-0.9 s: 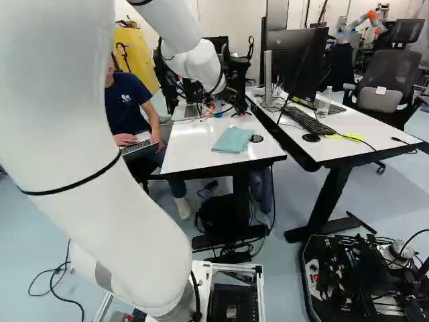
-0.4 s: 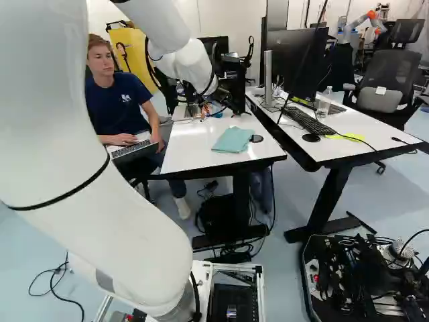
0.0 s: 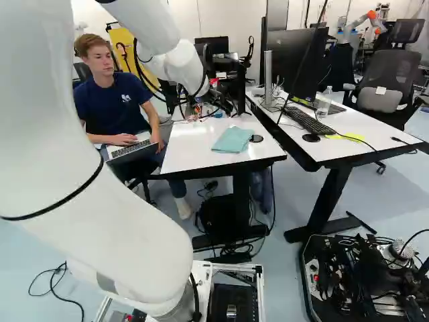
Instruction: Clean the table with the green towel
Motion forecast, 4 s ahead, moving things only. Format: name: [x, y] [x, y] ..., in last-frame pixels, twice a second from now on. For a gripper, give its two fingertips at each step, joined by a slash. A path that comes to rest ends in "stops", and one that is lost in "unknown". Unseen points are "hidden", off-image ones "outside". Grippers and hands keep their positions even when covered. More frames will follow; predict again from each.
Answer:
robot's right gripper: [203, 113]/[230, 118] [194, 114]/[221, 118] [191, 115]/[218, 119] [191, 117]/[218, 121] [192, 122]/[219, 125] [192, 129]/[220, 131] [191, 136]/[219, 137] [188, 142]/[217, 143] [186, 146]/[215, 146]

